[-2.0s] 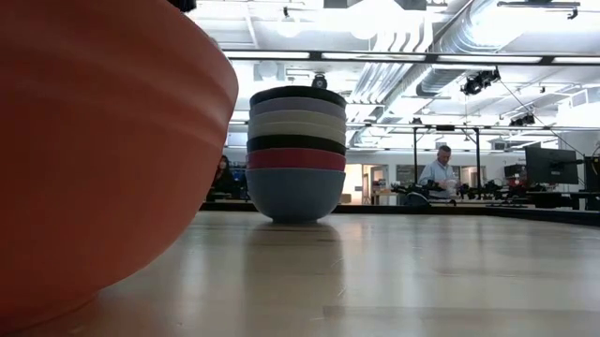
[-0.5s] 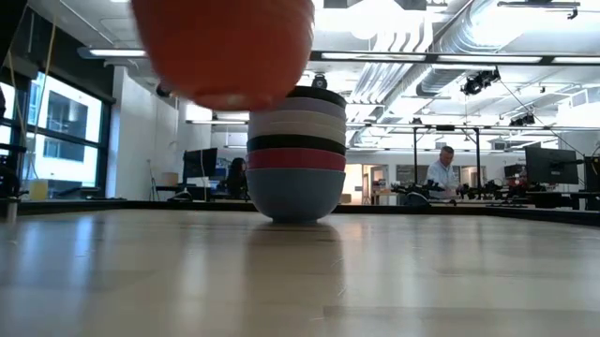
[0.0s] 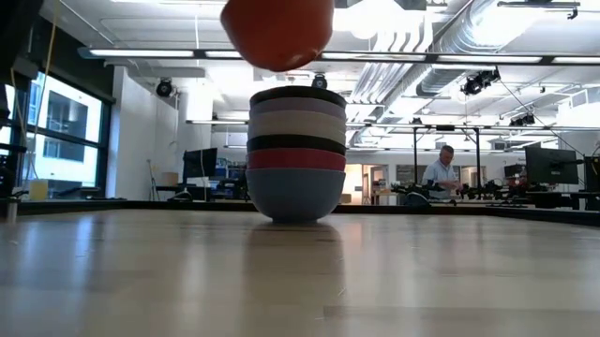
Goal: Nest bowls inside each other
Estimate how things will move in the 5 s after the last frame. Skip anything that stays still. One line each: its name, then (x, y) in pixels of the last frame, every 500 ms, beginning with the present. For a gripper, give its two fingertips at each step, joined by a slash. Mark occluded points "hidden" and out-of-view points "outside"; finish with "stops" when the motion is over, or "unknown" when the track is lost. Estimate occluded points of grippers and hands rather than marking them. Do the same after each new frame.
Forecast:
orange bowl: (277, 27) (292, 37) (298, 53) (302, 64) (300, 81) (292, 89) (293, 96) (295, 102) (297, 104) stops
robot's left gripper: (290, 25)/(290, 25) (295, 36)/(295, 36) (300, 54)/(300, 54) (301, 65)/(301, 65) (299, 83)/(299, 83) (288, 90)/(288, 90) (285, 90)/(285, 90) (287, 102)/(287, 102) (295, 103)/(295, 103) stops
robot's right gripper: outside outside outside outside outside outside outside outside (500, 13)/(487, 20) (488, 28)/(481, 32) (489, 42)/(483, 44)

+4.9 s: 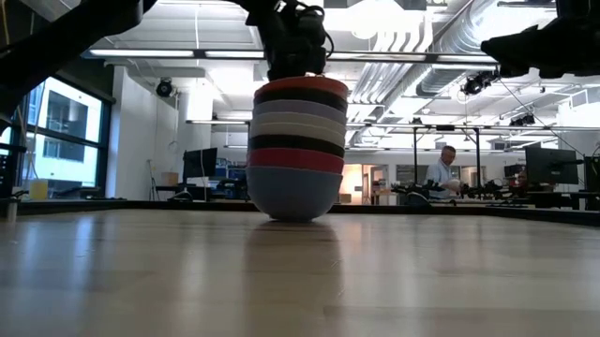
robot's left gripper: (298, 103)/(298, 103) (299, 102)/(299, 102) (290, 105)/(291, 104) (303, 86)/(305, 77) (274, 35)/(273, 20) outside (84, 26)/outside outside outside outside outside
robot's right gripper: (488, 44)/(482, 47) (487, 40)/(486, 40) (479, 52)/(478, 52) (478, 60)/(478, 60) (478, 71)/(477, 72) (481, 73)/(474, 77) (489, 54)/(480, 60) (498, 44)/(479, 62) (499, 38)/(479, 57) stops

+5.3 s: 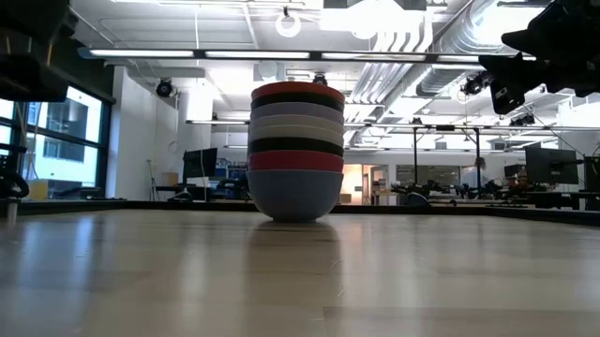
black bowl: hidden (26, 108) (113, 89) (200, 70) (274, 54) (294, 55) (297, 76) (296, 86) (296, 97) stops
robot's left gripper: outside (40, 111)/(39, 110) (183, 29)/(183, 29) (251, 29)/(251, 29) (272, 62)/(272, 62) (295, 54)/(295, 54) (293, 82)/(293, 82) (283, 86)/(283, 86) (301, 80)/(301, 74) (296, 78)/(296, 76) (294, 78)/(294, 76)
robot's right gripper: (501, 41)/(480, 60) (501, 50)/(480, 68) (500, 60)/(480, 77) (497, 62)/(478, 79) (496, 66)/(477, 82) (496, 66)/(477, 83) (495, 67)/(477, 83) (491, 70)/(474, 86) (491, 71)/(474, 86) (485, 96)/(469, 109) (482, 87)/(467, 100)

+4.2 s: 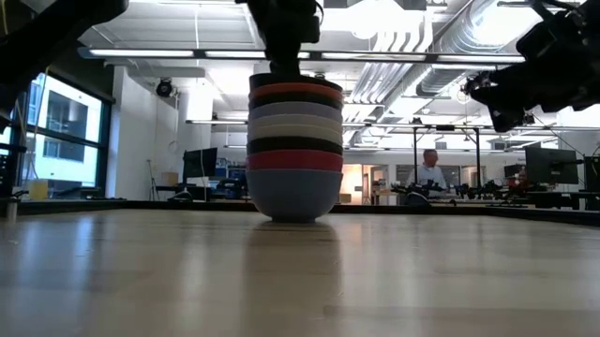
robot's left gripper: (299, 81)/(300, 75) (295, 82)/(295, 81) (301, 34)/(298, 25) outside outside outside outside (173, 28)/(176, 18) (184, 40)/(187, 32) (182, 30)/(181, 23) (163, 30)/(164, 23)
robot's right gripper: (490, 79)/(473, 94) (484, 95)/(469, 109) (480, 46)/(463, 59) (477, 34)/(462, 46) (464, 57)/(454, 66) (465, 81)/(454, 91) (460, 98)/(453, 107) (460, 98)/(453, 107) (461, 101)/(453, 110) (462, 108)/(455, 117) (462, 108)/(455, 117)

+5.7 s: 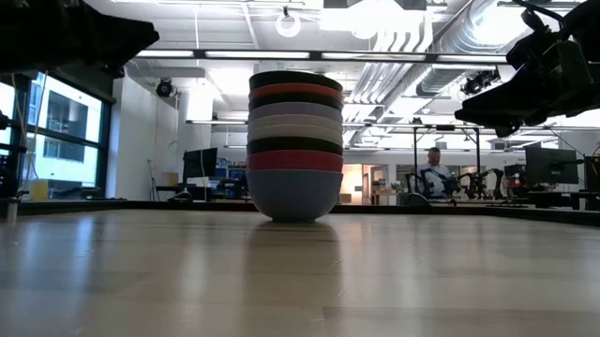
robot's left gripper: (159, 17)/(155, 9) (157, 15)/(152, 9) (157, 44)/(150, 41) (160, 60)/(155, 58) (158, 59)/(151, 53) stops

